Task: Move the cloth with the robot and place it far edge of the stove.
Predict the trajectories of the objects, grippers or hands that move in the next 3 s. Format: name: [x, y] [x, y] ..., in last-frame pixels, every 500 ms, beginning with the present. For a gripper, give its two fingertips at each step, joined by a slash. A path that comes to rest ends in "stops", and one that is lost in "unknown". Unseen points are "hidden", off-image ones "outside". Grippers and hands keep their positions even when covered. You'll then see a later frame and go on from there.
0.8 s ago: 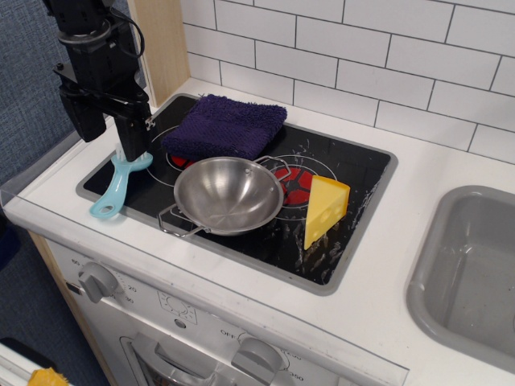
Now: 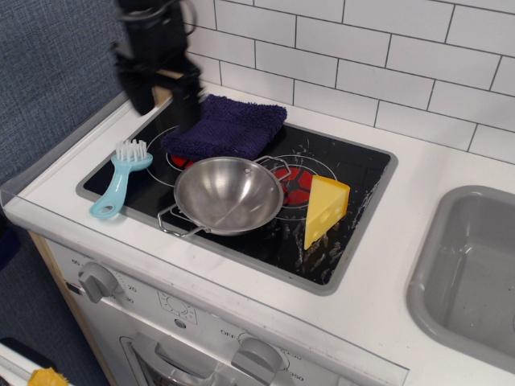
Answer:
purple folded cloth: [224, 129] [225, 129] [225, 129] [280, 136] [351, 154] [357, 160] [360, 163]
black robot gripper: [144, 111]/[188, 129] [166, 118]/[209, 135] [188, 125]/[230, 142] [242, 129]/[285, 147] [311, 144]/[356, 166] [325, 135]/[373, 160] [334, 129]/[384, 156]

